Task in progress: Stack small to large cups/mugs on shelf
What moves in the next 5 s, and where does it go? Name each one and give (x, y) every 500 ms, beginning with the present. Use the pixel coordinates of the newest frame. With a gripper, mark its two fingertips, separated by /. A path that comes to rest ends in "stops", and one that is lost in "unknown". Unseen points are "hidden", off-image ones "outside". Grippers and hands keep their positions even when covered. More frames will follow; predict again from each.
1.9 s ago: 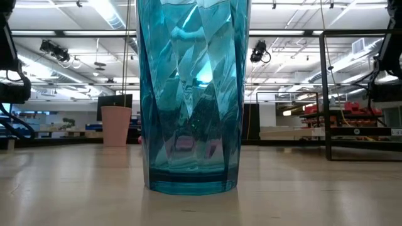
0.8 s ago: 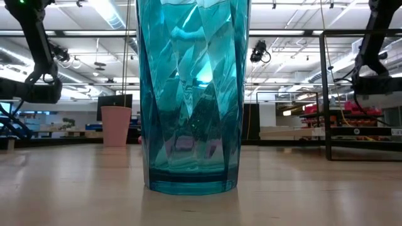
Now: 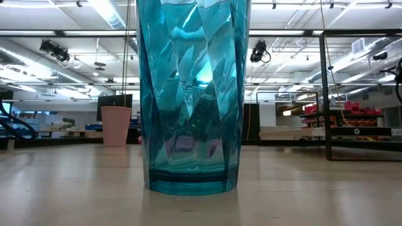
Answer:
robot's left gripper: outside outside outside outside outside outside (96, 36)/(98, 36) (95, 68)/(99, 66) (97, 94)/(102, 92) (102, 107)/(110, 104) (104, 115)/(112, 113)

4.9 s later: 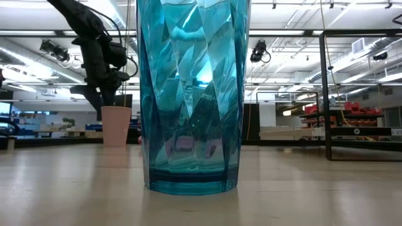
pink cup: (116, 126) (116, 126) (121, 125) hidden hidden hidden hidden (239, 94) (242, 110) (244, 120) (247, 123)
robot's left gripper: (102, 114)/(111, 111) (107, 116)/(112, 114) (115, 113)/(115, 113) (148, 60)/(148, 60) (168, 29)/(168, 29) (197, 43)/(197, 43) (216, 59)/(217, 59) (228, 78)/(228, 78) (232, 93)/(232, 93) (235, 104)/(235, 104) (237, 104)/(239, 103)
robot's right gripper: outside outside outside outside outside outside outside outside (313, 24)/(316, 29) (301, 50)/(304, 54) (289, 69)/(291, 72)

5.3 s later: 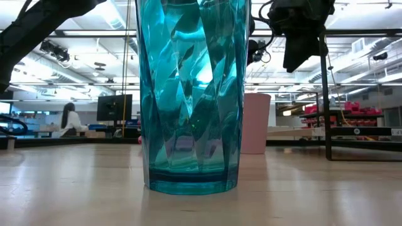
pink cup: (249, 123) (246, 124) (243, 124) (241, 124) (241, 124) (242, 124) (243, 117) (260, 80) (282, 62) (291, 67) (312, 75)
robot's left gripper: (236, 105)/(240, 102) (221, 85)/(225, 81) (181, 86)/(184, 85) (169, 66)/(172, 65) (171, 64)/(173, 62) (171, 64)/(173, 62) (172, 64)/(173, 62) (173, 63)/(175, 62) (174, 63)/(175, 62) (177, 62)/(178, 61) (177, 61)/(179, 60)
robot's right gripper: (286, 68)/(289, 72) (273, 68)/(277, 73) (254, 83)/(258, 87) (252, 95)/(257, 99) (251, 104)/(255, 107) (251, 106)/(254, 108) (248, 105)/(248, 105) (258, 57)/(258, 57) (289, 52)/(289, 52) (298, 54)/(298, 54) (317, 64)/(318, 64)

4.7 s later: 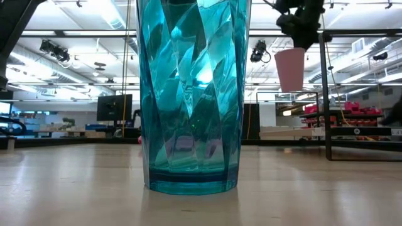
pink cup: (290, 70) (324, 73) (348, 73) (360, 81) (368, 90) (376, 91) (383, 92) stops
robot's left gripper: (177, 62)/(178, 61) (180, 61)/(182, 60) (181, 61)/(182, 60) (181, 61)/(182, 60) (180, 61)/(181, 60) (180, 61)/(181, 60) (180, 61)/(181, 60) (158, 56)/(158, 55) (98, 52)/(99, 52) outside outside
robot's right gripper: (296, 60)/(296, 60) (330, 60)/(330, 60) (353, 58)/(353, 58) (363, 71)/(363, 71) (369, 77)/(369, 78) (369, 77)/(372, 80) (361, 59)/(365, 63) (329, 19)/(332, 25) (325, 19)/(327, 25) (324, 19)/(326, 25) (322, 15)/(324, 22)

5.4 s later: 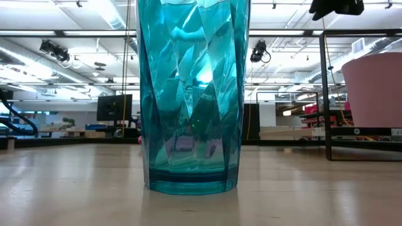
brown cup: hidden hidden hidden hidden hidden hidden hidden (129, 10) hidden hidden (236, 109)
robot's left gripper: outside outside outside outside outside outside outside outside (197, 36)/(197, 35) (220, 75)/(220, 74) (222, 91)/(222, 91)
robot's right gripper: (312, 14)/(315, 21) (310, 11)/(313, 19) (311, 11)/(313, 19) (311, 11)/(313, 19) (311, 11)/(313, 19) (311, 11)/(313, 19) (311, 11)/(313, 18) (312, 11)/(313, 18) (316, 21)/(318, 27) stops

